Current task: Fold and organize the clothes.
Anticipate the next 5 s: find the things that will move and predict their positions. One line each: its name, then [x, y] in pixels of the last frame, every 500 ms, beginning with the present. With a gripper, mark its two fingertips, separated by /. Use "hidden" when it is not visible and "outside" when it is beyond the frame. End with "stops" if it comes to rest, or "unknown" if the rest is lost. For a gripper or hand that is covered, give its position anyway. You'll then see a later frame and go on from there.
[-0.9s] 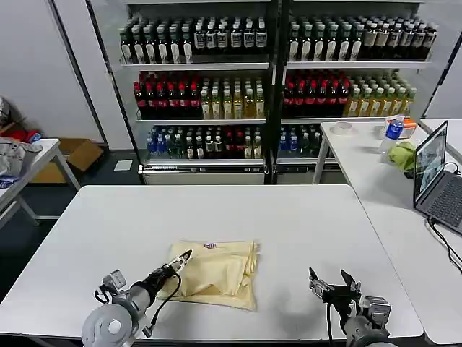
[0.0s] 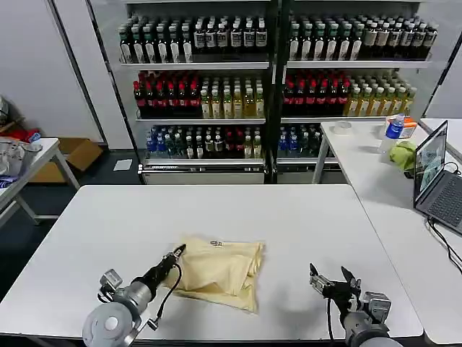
pale yellow folded shirt: [215, 273] [151, 252] [87, 232] [109, 243] [146, 250] [177, 249] [196, 249] [203, 249] stops
robot's left gripper: [182, 246]/[182, 246] [131, 233]/[131, 233] [67, 194]/[67, 194] [120, 224]/[120, 224] [180, 234]/[180, 234] [218, 246]/[219, 246] [227, 231]/[250, 231] [235, 231]/[258, 229] [168, 227]/[192, 223] [128, 230]/[155, 227] [119, 232]/[149, 230]
robot's right gripper: [312, 266]/[338, 268] [309, 261]/[335, 263] [308, 255]/[334, 257] [312, 259]/[339, 262] [321, 261]/[348, 264] [326, 256]/[353, 260] [323, 252]/[351, 255] [322, 241]/[350, 242] [317, 234]/[346, 233] stops

